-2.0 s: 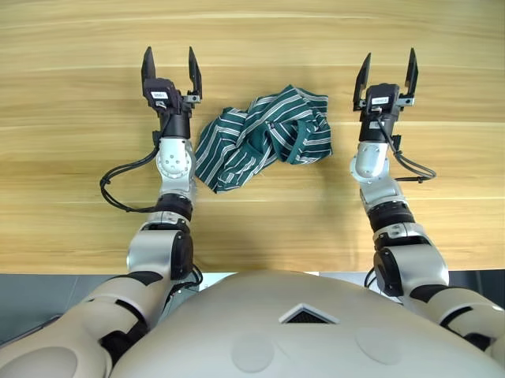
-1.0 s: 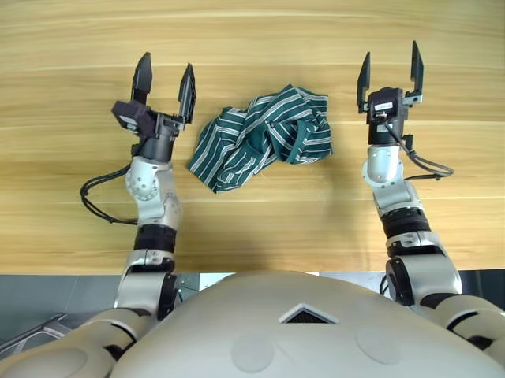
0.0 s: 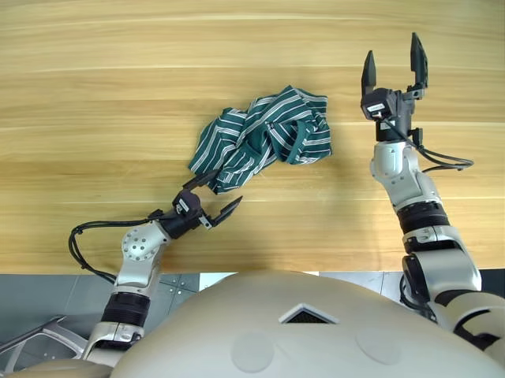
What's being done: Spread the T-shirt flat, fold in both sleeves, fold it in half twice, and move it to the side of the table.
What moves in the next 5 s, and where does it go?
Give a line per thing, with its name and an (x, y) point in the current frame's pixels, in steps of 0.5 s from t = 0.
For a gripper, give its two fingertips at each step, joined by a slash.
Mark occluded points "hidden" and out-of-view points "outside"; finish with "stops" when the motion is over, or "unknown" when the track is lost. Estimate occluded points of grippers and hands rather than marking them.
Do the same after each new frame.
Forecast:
green striped T-shirt: (264, 135) (264, 135) (264, 135) (265, 134) (266, 134) (265, 134) (267, 133) (272, 118) (271, 59) (275, 81) (280, 102)
left gripper: (222, 168)/(243, 196) (219, 166)/(228, 181) (216, 157)/(219, 163) (212, 147)/(214, 150) (209, 141)/(212, 144) (210, 142)/(212, 145) (197, 137)/(200, 140) (161, 124)/(166, 126) outside outside (212, 174)/(220, 184)
right gripper: (371, 50)/(414, 32) (366, 61)/(406, 43) (324, 146)/(349, 124) (314, 170)/(333, 146) (324, 150)/(344, 127) (318, 153)/(330, 135) (336, 135)/(339, 132) (376, 123)/(380, 119) outside outside (344, 186)/(353, 176)

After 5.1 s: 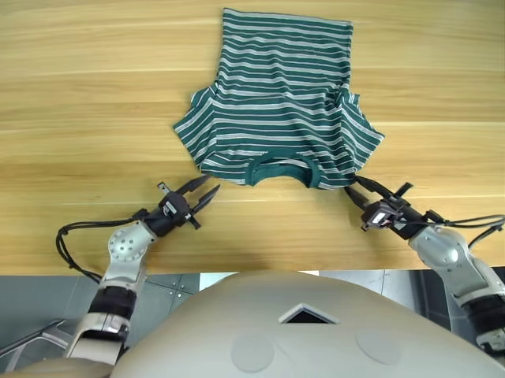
green striped T-shirt: (281, 106) (282, 106) (275, 120) (271, 138) (282, 142) stops
left gripper: (212, 174)/(220, 184) (223, 122)/(237, 143) (236, 158)/(241, 178) (228, 178)/(235, 197) (239, 185)/(248, 203) (220, 155)/(240, 178) (179, 182)/(192, 202) (181, 166)/(190, 184) (193, 159)/(198, 180) (183, 150)/(189, 172) (185, 149)/(185, 161)
right gripper: (344, 186)/(353, 176) (349, 162)/(368, 142) (358, 126)/(378, 106) (359, 121)/(376, 102) (384, 124)/(402, 108) (401, 42)/(441, 22) (376, 39)/(409, 14) (374, 47)/(403, 22) (376, 53)/(404, 29) (374, 58)/(402, 35) (372, 61)/(400, 39)

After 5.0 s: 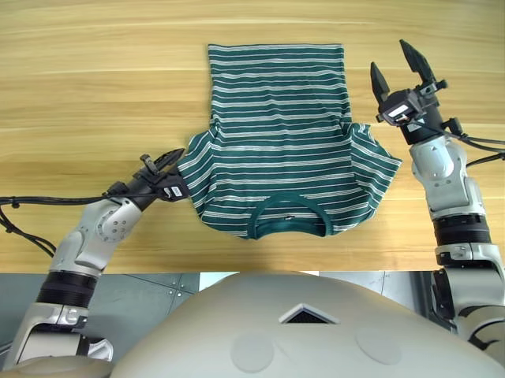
left gripper: (185, 149)/(185, 161) (181, 149)/(184, 159) (176, 150)/(182, 161) (168, 156)/(175, 172) (178, 154)/(182, 173) (183, 156)/(185, 171) (185, 160)/(185, 163) (207, 150)/(208, 153) (231, 150)/(232, 153) (230, 140)/(236, 154) (229, 130)/(240, 155)
right gripper: (372, 61)/(400, 39) (375, 65)/(403, 43) (375, 66)/(403, 46) (367, 66)/(393, 46) (367, 69)/(393, 49) (369, 66)/(395, 46) (371, 65)/(398, 44) (373, 67)/(400, 47) (373, 68)/(400, 50) (397, 97)/(424, 78) (421, 125)/(447, 107)

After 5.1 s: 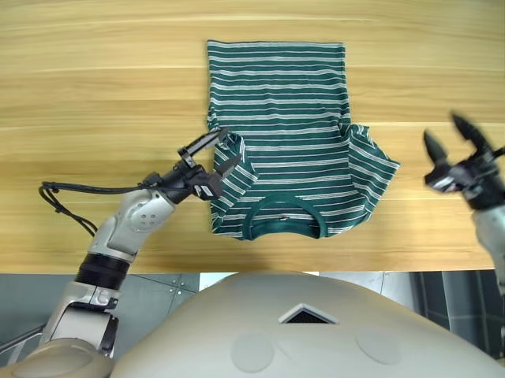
left gripper: (229, 128)/(241, 155) (224, 110)/(243, 140) (220, 109)/(241, 138) (220, 112)/(241, 140) (222, 117)/(243, 145) (228, 124)/(246, 152) (227, 134)/(243, 160) (203, 150)/(218, 175) (178, 166)/(192, 190) (177, 185)/(186, 208) (218, 198)/(219, 221)
right gripper: (425, 131)/(452, 113) (387, 177)/(397, 157) (379, 168)/(382, 156) (379, 160)/(380, 155) (368, 158)/(370, 155) (349, 160)/(350, 157) (335, 164)/(338, 159) (350, 161)/(360, 149) (365, 158)/(381, 139) (373, 152)/(393, 127) (364, 145)/(382, 119)

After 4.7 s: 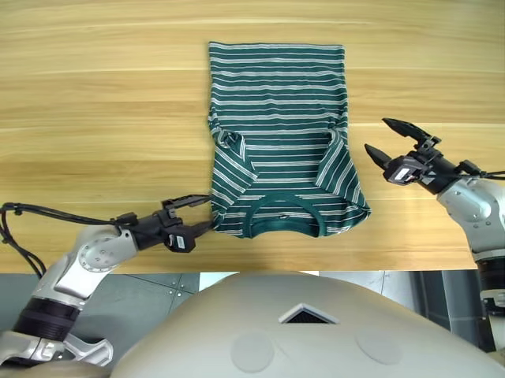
green striped T-shirt: (281, 142) (281, 142) (281, 142) (280, 140) (279, 138) (278, 131) (278, 125) (278, 101) (274, 92) (272, 88) (273, 87)
left gripper: (215, 197)/(216, 222) (220, 198)/(221, 220) (223, 212)/(223, 216) (223, 207)/(223, 211) (223, 202)/(223, 206) (220, 185)/(221, 189) (218, 168)/(220, 172) (202, 80)/(205, 83) (203, 60)/(207, 64) (182, 32)/(202, 48) (134, 30)/(171, 47)
right gripper: (365, 144)/(383, 119) (363, 145)/(381, 120) (376, 184)/(390, 162) (363, 197)/(370, 176) (350, 209)/(350, 190) (361, 183)/(362, 170) (373, 157)/(374, 150) (365, 68)/(368, 65) (341, 50)/(350, 38) (320, 41)/(335, 13) (248, 94)/(247, 69)

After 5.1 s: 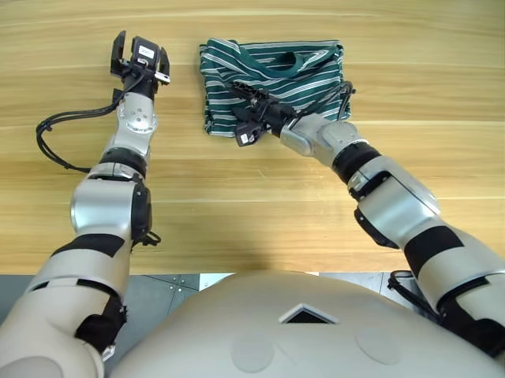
green striped T-shirt: (273, 87) (284, 132) (293, 142) (295, 144) (296, 144) (297, 145) (298, 145) (299, 139) (301, 136) (301, 136) (319, 161)
left gripper: (124, 31)/(163, 47) (129, 14)/(169, 35) (174, 19)/(210, 49) (182, 25)/(217, 54) (219, 39)/(244, 71) (267, 55)/(280, 90) (314, 72)/(315, 110) (268, 80)/(275, 111) (216, 62)/(234, 93) (167, 28)/(200, 57) (178, 24)/(208, 57)
right gripper: (231, 108)/(226, 84) (273, 178)/(267, 161) (346, 111)/(362, 86) (329, 93)/(343, 66) (322, 102)/(334, 77) (322, 116)/(335, 92) (323, 130)/(335, 106) (325, 126)/(338, 102) (327, 118)/(341, 93) (265, 158)/(263, 138) (276, 171)/(282, 150)

